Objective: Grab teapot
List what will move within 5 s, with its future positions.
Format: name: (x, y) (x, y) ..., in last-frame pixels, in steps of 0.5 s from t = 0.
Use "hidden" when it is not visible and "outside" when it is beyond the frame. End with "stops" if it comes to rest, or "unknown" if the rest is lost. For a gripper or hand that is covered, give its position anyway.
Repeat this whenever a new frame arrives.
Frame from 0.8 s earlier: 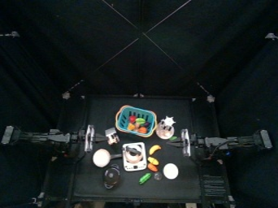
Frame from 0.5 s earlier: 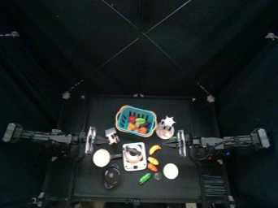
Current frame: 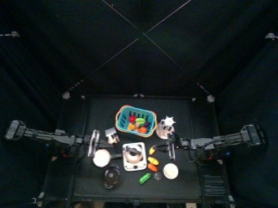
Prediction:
robot's right gripper: (158, 149) (152, 151) (152, 147) (150, 143) (146, 151) (143, 153) (139, 154) (137, 152) stops

